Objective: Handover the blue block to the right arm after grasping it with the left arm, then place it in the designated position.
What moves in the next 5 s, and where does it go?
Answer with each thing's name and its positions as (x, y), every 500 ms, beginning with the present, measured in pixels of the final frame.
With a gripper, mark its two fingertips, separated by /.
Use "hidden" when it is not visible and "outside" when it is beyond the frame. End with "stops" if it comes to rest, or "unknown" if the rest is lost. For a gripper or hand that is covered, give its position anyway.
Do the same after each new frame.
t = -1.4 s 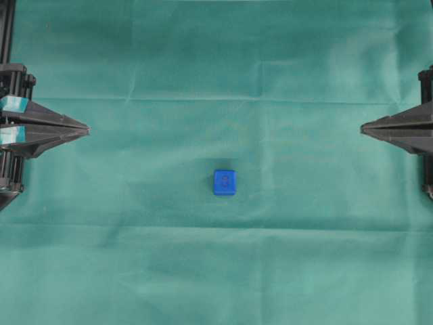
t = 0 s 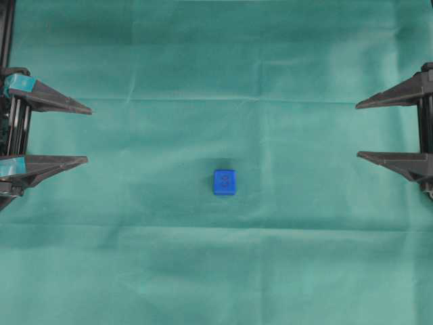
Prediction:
robot's left gripper: (90, 102)/(82, 168) (92, 102)/(83, 168) (124, 101)/(117, 168) (185, 102)/(181, 169) (234, 103)/(231, 171) (233, 108)/(231, 174) (238, 118)/(238, 181) (234, 122)/(234, 183) stops

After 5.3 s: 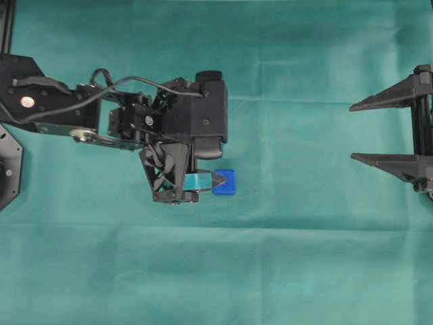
blue block: (225, 182) (225, 182) (225, 182) (224, 182) (224, 182) (223, 181) (222, 175) (221, 164) (221, 150) (220, 146) (220, 146)
robot's left gripper: (239, 129)/(240, 187) (245, 148)/(246, 199) (244, 160)/(244, 206) (243, 163)/(244, 208) (242, 175)/(243, 197) (242, 176)/(242, 197) (242, 172)/(242, 194) (242, 154)/(242, 180) (240, 136)/(239, 165) stops

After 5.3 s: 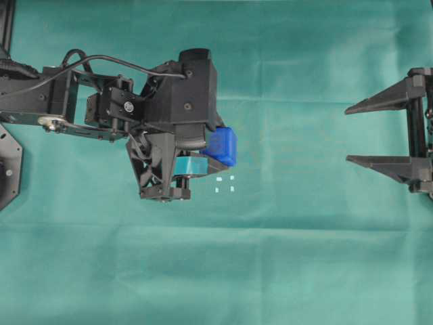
blue block: (220, 146) (221, 146) (219, 142) (219, 139) stops
robot's left gripper: (240, 134)/(239, 164) (241, 133)/(240, 164) (244, 134)/(244, 164) (239, 124)/(237, 156) stops
robot's right gripper: (354, 165)/(348, 107) (354, 165)/(348, 107) (354, 165)/(348, 107) (355, 165)/(348, 107) (355, 164)/(349, 105) (356, 168)/(354, 104) (352, 165)/(360, 125) (352, 163)/(361, 127) (352, 164)/(362, 127) (352, 164)/(361, 128) (315, 170)/(317, 136)

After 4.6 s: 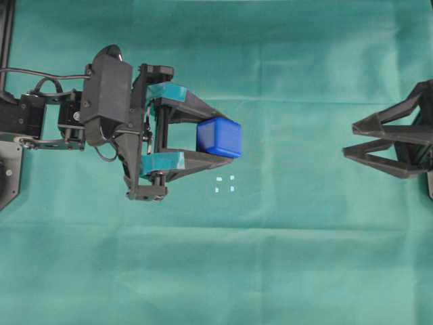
blue block: (219, 137) (219, 138) (219, 138) (219, 138) (219, 137) (220, 135) (220, 135) (224, 137) (262, 131) (262, 135) (262, 129)
robot's left gripper: (238, 124)/(237, 156) (238, 124)/(237, 156) (238, 124)/(237, 156) (238, 124)/(237, 156) (238, 124)/(237, 156) (237, 123)/(236, 154) (237, 123)/(236, 155) (232, 105)/(230, 173) (212, 101)/(209, 169) stops
robot's right gripper: (349, 164)/(358, 127) (304, 171)/(303, 137) (242, 162)/(231, 128) (216, 161)/(201, 130) (215, 157)/(203, 133) (215, 152)/(204, 133) (215, 153)/(204, 133) (221, 155)/(211, 135) (256, 149)/(248, 126) (255, 156)/(248, 118) (254, 157)/(250, 118)

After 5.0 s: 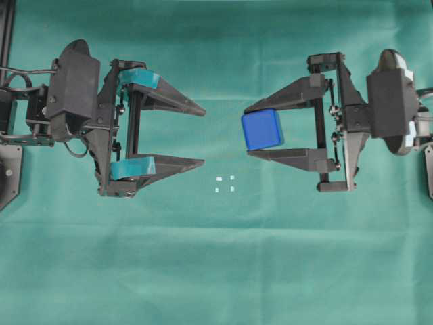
blue block: (262, 129) (263, 129) (263, 129) (264, 129) (270, 130) (274, 131) (276, 132) (276, 134) (257, 149) (235, 165) (225, 174)
robot's right gripper: (254, 157)/(251, 117) (254, 156)/(251, 117) (254, 156)/(251, 117) (254, 156)/(251, 117) (257, 157)/(256, 119) (267, 157)/(268, 121) (267, 157)/(268, 121) (266, 157)/(268, 121) (246, 175)/(246, 142) (224, 188)/(226, 160) (218, 197)/(219, 171)

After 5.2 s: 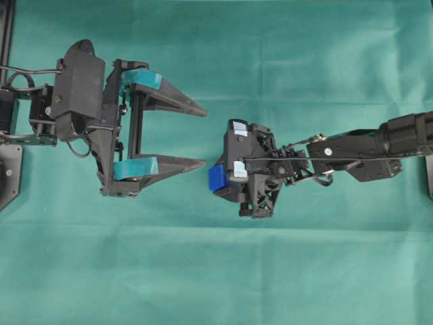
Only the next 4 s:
blue block: (222, 177) (220, 178) (223, 180) (233, 185) stops
robot's right gripper: (214, 199)/(216, 174) (212, 200)/(213, 175) (210, 206)/(212, 169) (210, 205)/(213, 169) (225, 183)/(229, 142) (252, 157)/(256, 108) (269, 144)/(273, 92) stops

